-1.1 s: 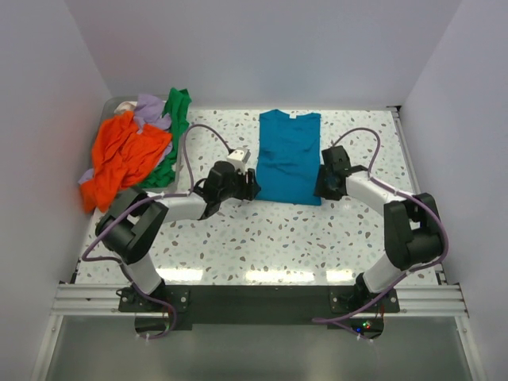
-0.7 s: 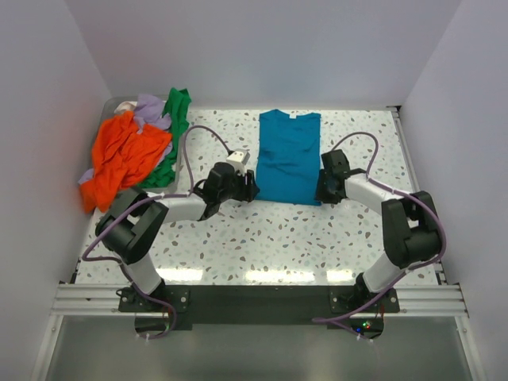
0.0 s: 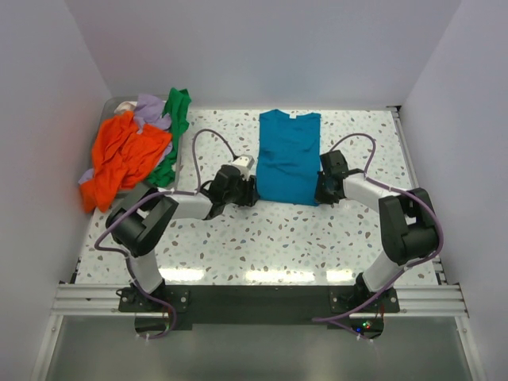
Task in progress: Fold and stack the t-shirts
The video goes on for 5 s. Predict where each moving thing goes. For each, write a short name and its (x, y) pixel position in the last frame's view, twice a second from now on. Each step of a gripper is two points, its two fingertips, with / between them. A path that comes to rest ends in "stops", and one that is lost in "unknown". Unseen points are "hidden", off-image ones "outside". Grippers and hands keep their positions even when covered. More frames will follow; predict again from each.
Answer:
blue t-shirt: (289, 158) (289, 158) (286, 163) (287, 173) (290, 183) (290, 180) (292, 173) (291, 166) stops
robot's left gripper: (249, 193)/(259, 196) (255, 196)/(258, 197) (255, 204)/(255, 204) (255, 210)/(255, 210) (258, 210)/(258, 210) (260, 194)/(260, 194) (259, 171)/(259, 171) (253, 159)/(253, 159) (247, 154)/(252, 154) (239, 156)/(252, 157) (248, 165)/(257, 166)
robot's right gripper: (317, 202)/(318, 202) (317, 202)/(317, 202) (319, 205)/(319, 205) (322, 208)/(322, 208) (331, 203)/(331, 203) (324, 177)/(324, 177) (319, 145)/(319, 145) (309, 130)/(309, 130) (305, 131)/(306, 131) (302, 137)/(322, 141) (310, 151)/(327, 157)

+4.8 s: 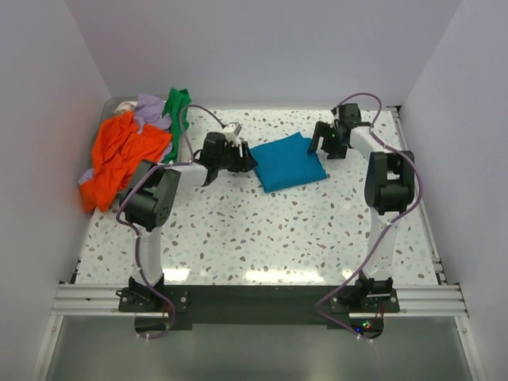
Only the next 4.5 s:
blue t-shirt: (289, 163) (289, 163) (289, 163) (289, 162) (296, 158) (321, 153) (357, 155) (370, 156) (378, 158) (379, 159)
robot's left gripper: (245, 162)/(257, 163) (251, 165)/(256, 166) (253, 165)/(258, 165) (253, 164)/(261, 165) (249, 153)/(259, 155) (244, 154)/(254, 157) (240, 157)/(251, 160) (235, 156)/(247, 159) (229, 153)/(242, 156) (214, 153)/(229, 155)
robot's right gripper: (309, 152)/(327, 157) (307, 154)/(322, 160) (306, 159)/(314, 163) (307, 163)/(307, 163) (318, 156)/(318, 156) (346, 155)/(346, 155) (382, 159)/(382, 159) (398, 157)/(398, 157) (395, 151)/(420, 159) (359, 153)/(384, 164)

